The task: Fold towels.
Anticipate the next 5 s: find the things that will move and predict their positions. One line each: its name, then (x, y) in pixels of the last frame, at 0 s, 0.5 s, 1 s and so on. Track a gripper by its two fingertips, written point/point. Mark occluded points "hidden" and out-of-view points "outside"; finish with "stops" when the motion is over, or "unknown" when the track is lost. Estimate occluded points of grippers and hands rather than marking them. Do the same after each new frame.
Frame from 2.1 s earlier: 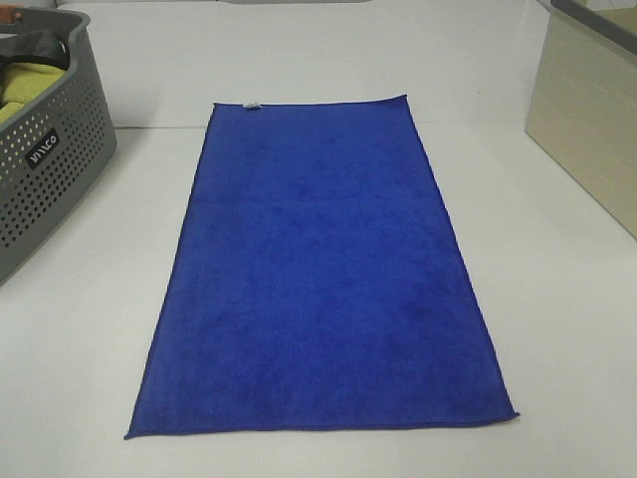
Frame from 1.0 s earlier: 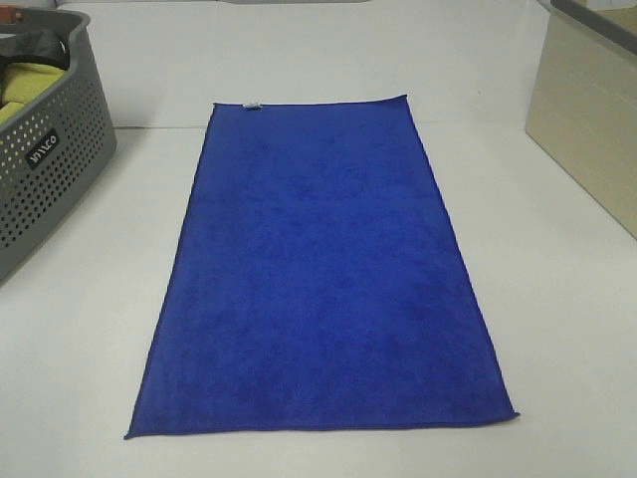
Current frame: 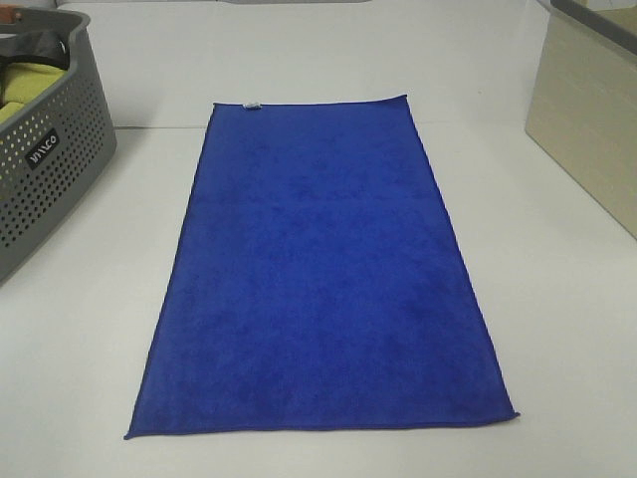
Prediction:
left gripper: outside outside outside outside outside outside (87, 309)/(42, 339) (144, 363)/(102, 388) (204, 362)/(161, 388) (190, 384)/(186, 392) (167, 404)/(164, 410)
right gripper: outside outside outside outside outside outside (566, 361)/(628, 384) (498, 358)/(568, 382) (457, 355)/(512, 384) (458, 371)/(464, 378) (474, 390)/(479, 396)

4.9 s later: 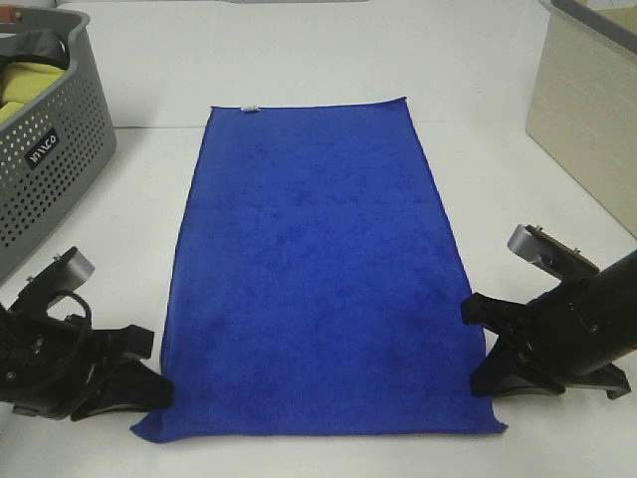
blue towel: (317, 285) (300, 323) (294, 285) (290, 229) (288, 189) (293, 193) stops
left gripper: (172, 393)/(169, 400) (132, 470)/(129, 472) (155, 344)/(152, 351) (174, 203)/(171, 209) (195, 102)/(186, 110) (221, 110)/(191, 129) (230, 123)/(194, 138) (207, 183)/(167, 197) (177, 218)/(130, 234) (186, 222)/(157, 233) (195, 227)/(191, 231)
right gripper: (472, 384)/(477, 390) (487, 427)/(493, 435) (460, 309)/(465, 316) (421, 197)/(426, 202) (388, 117)/(399, 121) (374, 121)/(408, 131) (372, 124)/(422, 139) (390, 141)/(444, 156) (401, 186)/(453, 209) (397, 205)/(429, 220) (399, 216)/(404, 219)

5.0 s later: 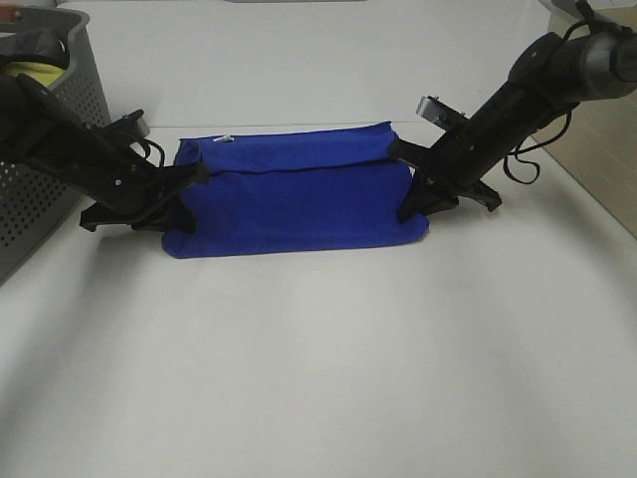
blue towel: (294, 193) (301, 222) (301, 228) (295, 197) (291, 201) (291, 202) (293, 203) (274, 201) (246, 193) (272, 185) (300, 191)
left gripper: (195, 227)/(191, 231) (184, 254)/(180, 258) (174, 238)/(170, 242) (187, 167)/(183, 171) (194, 171)/(171, 179) (204, 175)/(146, 191) (205, 193)/(172, 202) (187, 184)/(182, 188) (173, 146)/(168, 150) (250, 119)/(245, 123) (306, 118)/(296, 127)
right gripper: (399, 216)/(404, 219) (428, 248)/(433, 251) (436, 236)/(441, 239) (412, 174)/(417, 177) (396, 181)/(420, 190) (386, 173)/(443, 193) (391, 169)/(450, 189) (393, 171)/(452, 190) (395, 174)/(455, 190) (395, 174)/(455, 190) (381, 156)/(436, 180)

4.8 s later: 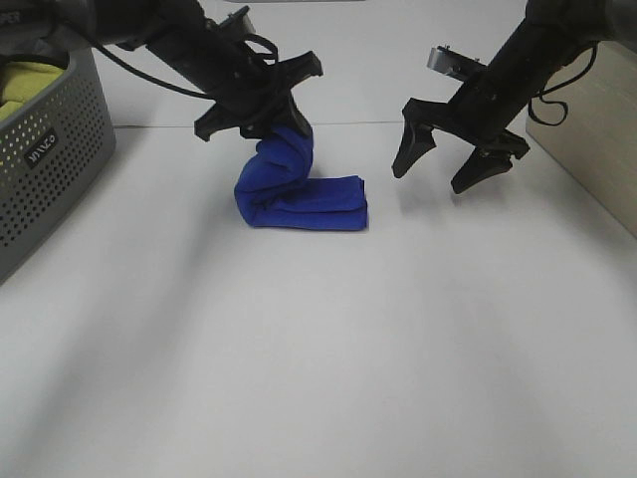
blue towel: (297, 190) (305, 193) (313, 196) stops
left gripper: (310, 131)/(305, 135) (302, 99)/(282, 114) (293, 71)/(262, 95) (292, 78)/(261, 101) (273, 56)/(238, 73) outside outside (23, 40)/(10, 56) outside outside outside
right gripper: (395, 174)/(455, 190) (360, 129)/(408, 164) (323, 88)/(357, 141) (290, 134)/(318, 187) (284, 118)/(314, 169) (330, 93)/(380, 132) (412, 57)/(487, 84) (472, 26)/(559, 48) outside outside outside

